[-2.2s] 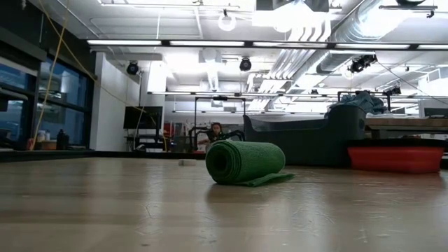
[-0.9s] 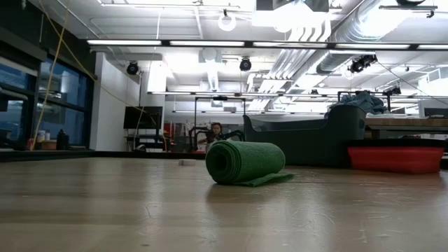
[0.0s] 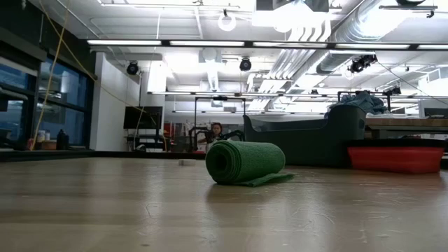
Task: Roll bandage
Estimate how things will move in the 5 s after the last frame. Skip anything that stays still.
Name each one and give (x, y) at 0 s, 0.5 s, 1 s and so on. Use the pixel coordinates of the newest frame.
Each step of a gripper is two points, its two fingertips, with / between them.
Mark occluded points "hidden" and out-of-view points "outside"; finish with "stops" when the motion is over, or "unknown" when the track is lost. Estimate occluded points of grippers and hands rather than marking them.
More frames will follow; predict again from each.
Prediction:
clear plastic bag: hidden hidden (213, 34) (214, 43) (235, 45) (247, 38) (246, 40) (242, 44) (242, 46) (261, 54) (314, 71)
robot's left gripper: outside outside outside (187, 20)/(187, 20) (215, 26)/(215, 26) (227, 3)/(227, 3) (227, 1)/(227, 1) (206, 9)/(206, 9) (209, 7)/(208, 7) outside (203, 36)/(202, 12)
robot's right gripper: outside outside outside outside outside outside/(237, 8) (244, 11)/(245, 12) (254, 17)/(254, 17) (250, 17)/(250, 17) (251, 22)/(251, 22) (310, 46)/(310, 46)

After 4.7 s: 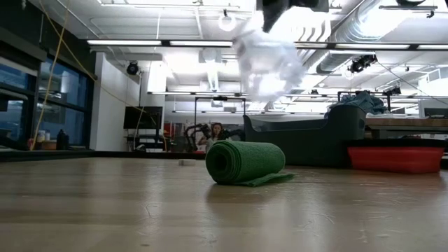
green bandage roll: (246, 163) (246, 163) (246, 163) (244, 164) (244, 165) (245, 164) (245, 164) (244, 164) (236, 112) (228, 59) hidden
clear plastic bag: (269, 57) (345, 81) (364, 91) (363, 91) (360, 90) (358, 90) (358, 90) (357, 90) (345, 85) (332, 80) (281, 65)
robot's left gripper: outside (210, 65)/(214, 40) (229, 133)/(249, 120) (220, 156)/(243, 150) (227, 125)/(252, 113) (240, 118)/(267, 100) (225, 129)/(262, 109) (229, 156)/(269, 138) (216, 180)/(257, 171) (220, 138)/(224, 136) outside
robot's right gripper: (268, 32)/(268, 32) (336, 53)/(336, 53) (352, 66)/(352, 66) (350, 63)/(350, 63) (347, 63)/(347, 63) (343, 61)/(343, 61) (343, 61)/(343, 61) (342, 61)/(342, 61) (340, 60)/(340, 60) (333, 57)/(333, 57) (267, 27)/(267, 27)

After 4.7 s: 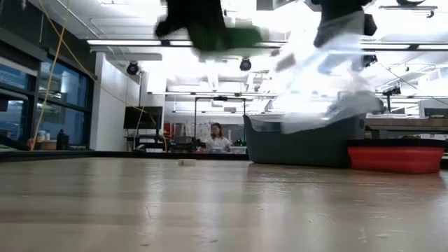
green bandage roll: (225, 39) hidden hidden hidden hidden hidden (205, 1) (197, 1) (226, 1) (230, 1) (222, 4)
clear plastic bag: (328, 78) (251, 57) (197, 33) (202, 26) (229, 35) (232, 25) (239, 15) (254, 8) (239, 21) (242, 35) (247, 20)
robot's left gripper: (224, 47)/(227, 44) outside outside outside outside outside outside outside outside outside outside
robot's right gripper: (315, 46)/(315, 46) (230, 10)/(230, 10) outside outside outside outside outside outside outside (225, 0)/(225, 0) outside

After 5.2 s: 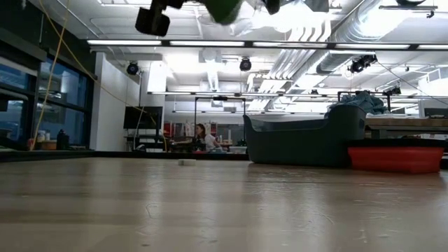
green bandage roll: (224, 6) hidden hidden hidden hidden (162, 22) (193, 15) hidden hidden hidden hidden
clear plastic bag: (251, 13) (230, 2) hidden hidden hidden (195, 31) (206, 27) (165, 1) hidden hidden hidden
robot's left gripper: outside outside outside outside outside (150, 56)/(165, 14) (168, 12)/outside outside outside outside outside

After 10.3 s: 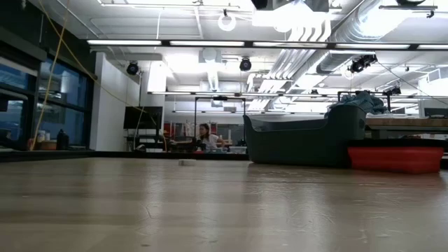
green bandage roll: hidden hidden hidden (162, 3) (184, 1) (189, 1) (208, 3) (150, 17) hidden hidden hidden
clear plastic bag: hidden hidden hidden (154, 1) (176, 1) (181, 1) (199, 3) (149, 15) hidden hidden hidden

